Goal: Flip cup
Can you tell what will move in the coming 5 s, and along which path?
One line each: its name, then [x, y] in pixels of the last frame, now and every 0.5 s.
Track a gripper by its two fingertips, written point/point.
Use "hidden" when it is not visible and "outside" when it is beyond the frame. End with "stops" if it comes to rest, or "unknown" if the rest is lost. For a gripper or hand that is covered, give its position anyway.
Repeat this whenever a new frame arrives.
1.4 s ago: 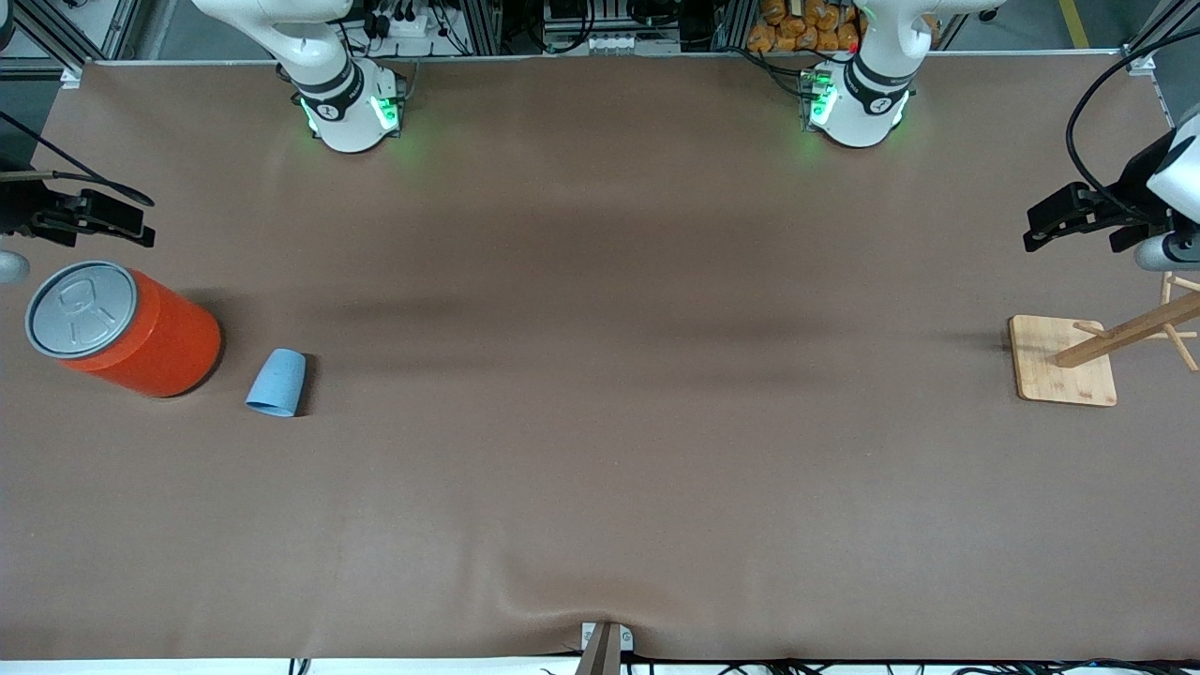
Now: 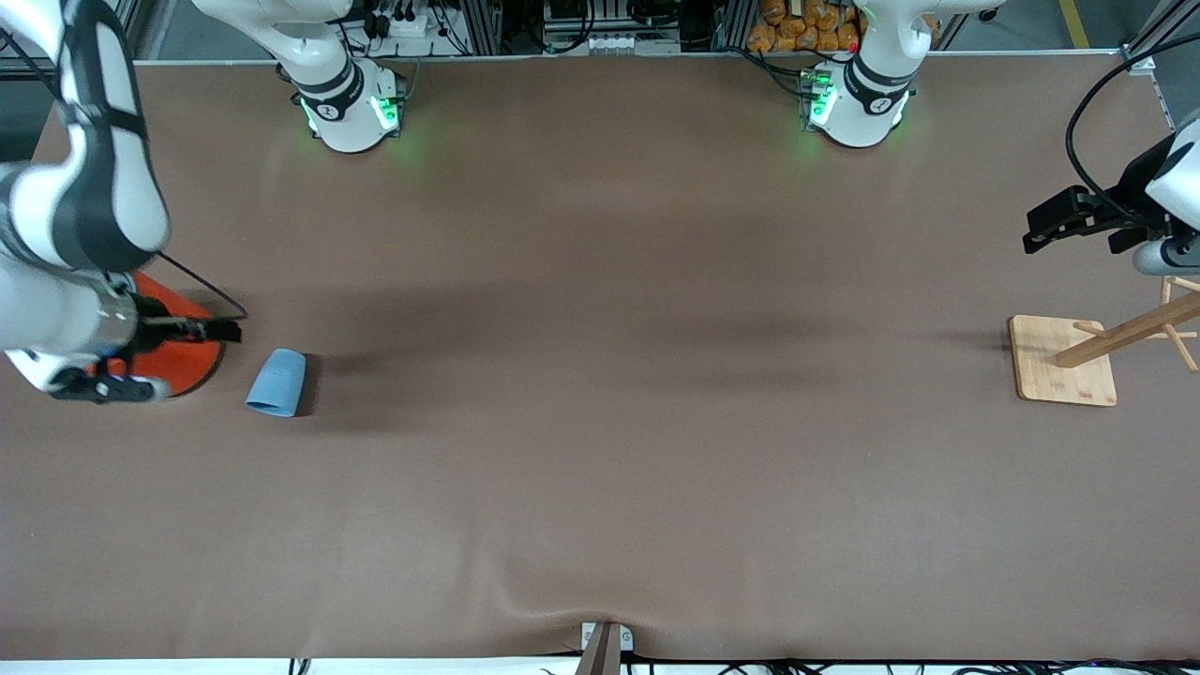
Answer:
light blue cup: [278, 383] [278, 383] [278, 383] [278, 383] [338, 385] [399, 387] [481, 385] [577, 379] stops
robot's left gripper: [1028, 248]/[1107, 247] [1026, 247]/[1105, 247] [1025, 251]/[1103, 250] [1024, 251]/[1102, 250] [1025, 251]/[1103, 250] [1025, 251]/[1103, 251] [1023, 250]/[1101, 252] [1016, 254]/[1094, 256] [1012, 258]/[1089, 260] [1000, 259]/[1075, 262] [918, 282]/[974, 292]
robot's right gripper: [174, 331]/[232, 333] [236, 376]/[288, 376] [259, 378]/[307, 374] [255, 386]/[301, 378] [267, 389]/[304, 378] [349, 405]/[379, 374] [482, 390]/[499, 349] [559, 391]/[566, 352] [568, 397]/[572, 350] [559, 390]/[565, 339] [455, 377]/[487, 324]

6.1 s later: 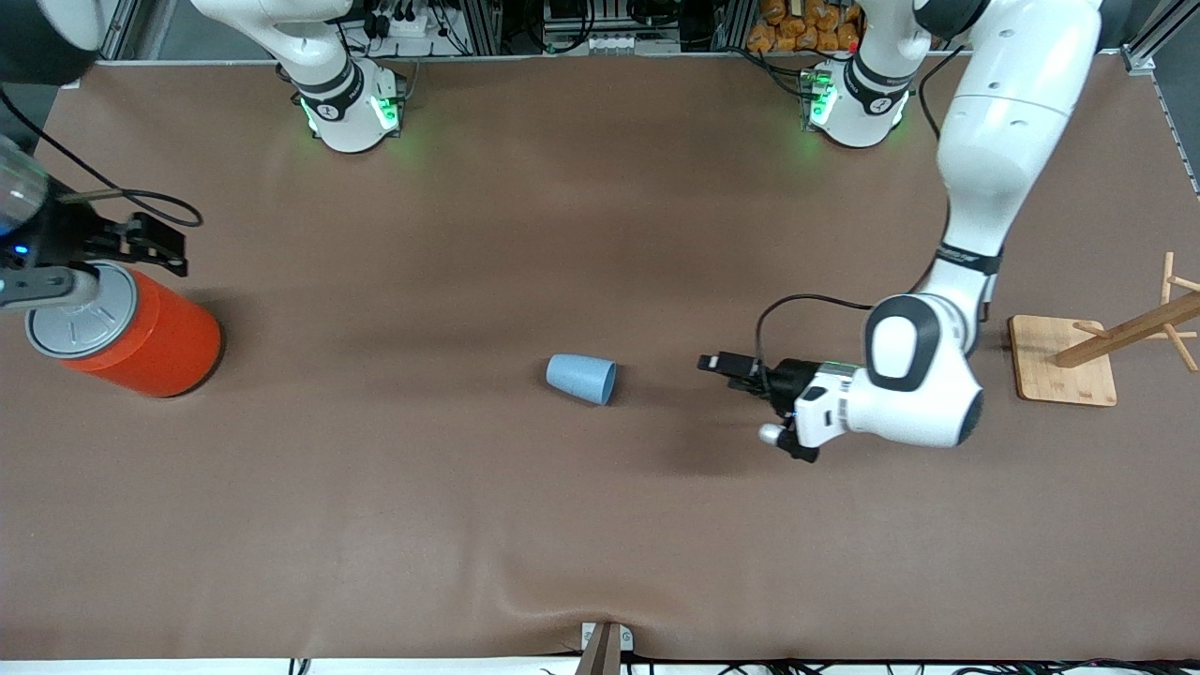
light blue cup: [581, 379] [581, 379] [581, 379] [581, 379] [582, 379] [584, 380] [587, 377] [656, 395] [813, 396] [876, 367] [878, 354]
robot's left gripper: [698, 364]/[727, 380] [642, 373]/[670, 389] [612, 377]/[636, 391] [584, 373]/[607, 385] [567, 364]/[582, 372] [585, 379]/[586, 380] [580, 373]/[582, 374] [643, 389]/[646, 389] [809, 392]/[812, 392] [864, 366]/[867, 366] [866, 355]/[871, 355]
robot's right gripper: [101, 279]/[181, 269] [44, 249]/[120, 248] [48, 241]/[123, 246] [38, 237]/[112, 244] [53, 238]/[126, 243] stops

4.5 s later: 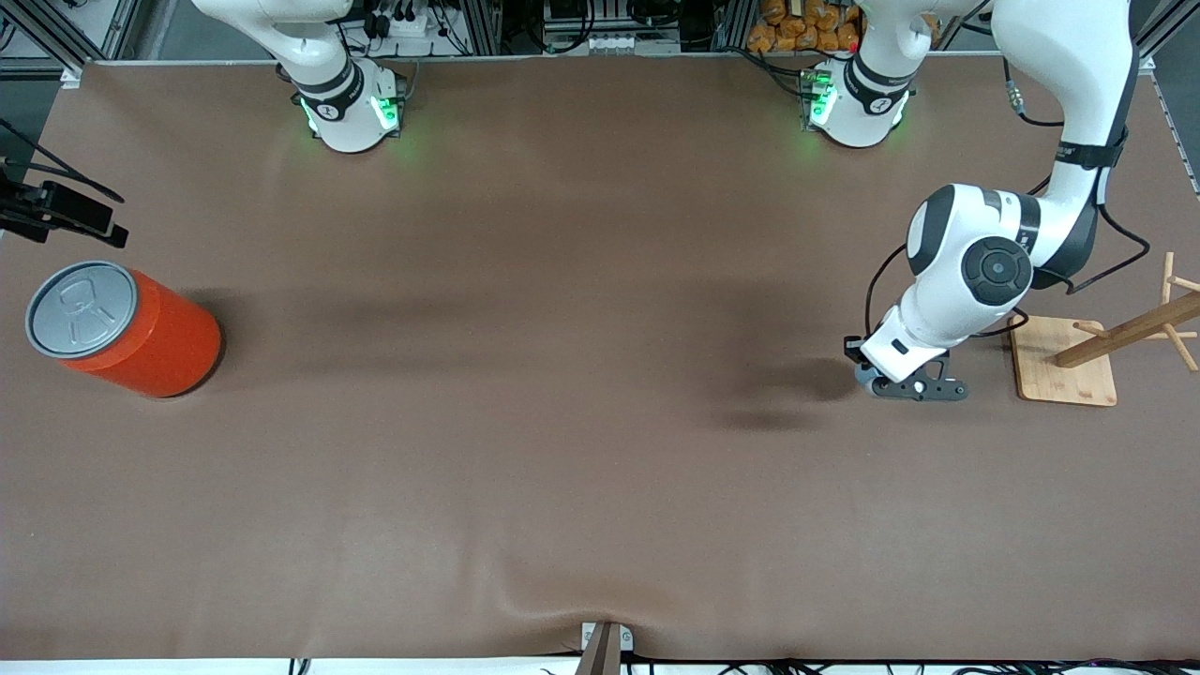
robot's left gripper: [864, 366]/[867, 366] [866, 355]/[871, 355] [855, 354]/[881, 356] [862, 356]/[922, 359] [894, 361]/[964, 364] [931, 376]/[1006, 376] [934, 376]/[1009, 376] [962, 363]/[1038, 361] [985, 299]/[1068, 294] [1017, 258]/[1102, 250] [1070, 261]/[1152, 256]

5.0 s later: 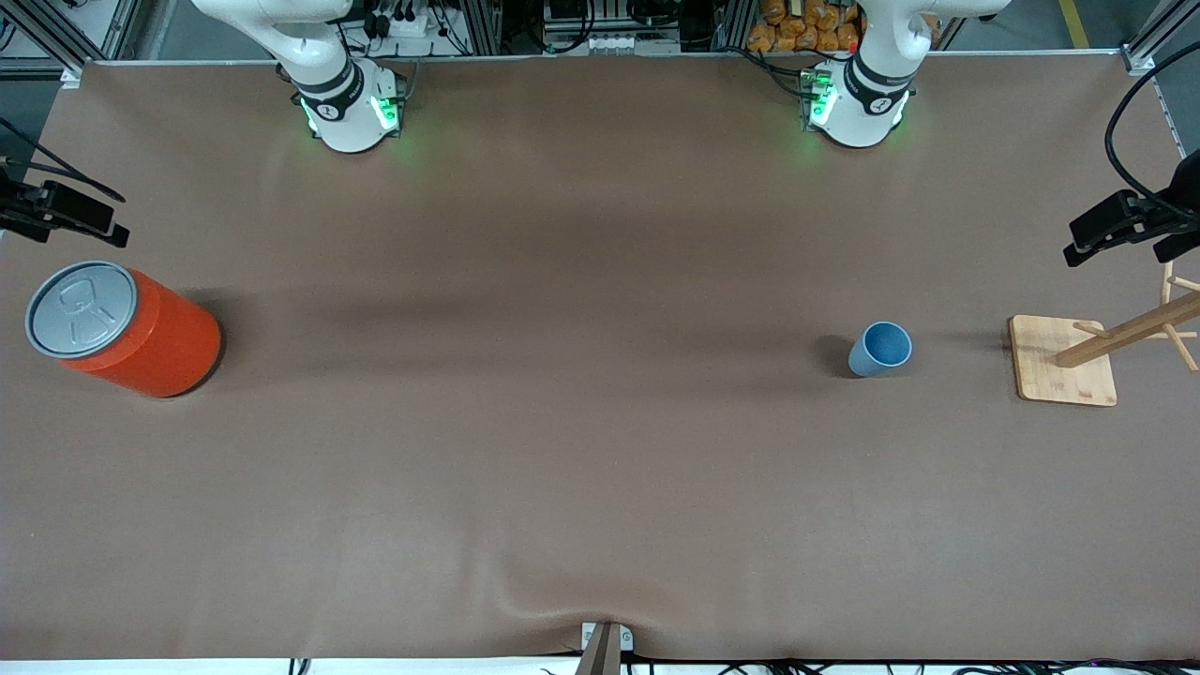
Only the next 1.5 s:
robot's left gripper: [1070, 261]/[1153, 256] [1045, 260]/[1126, 253] stops

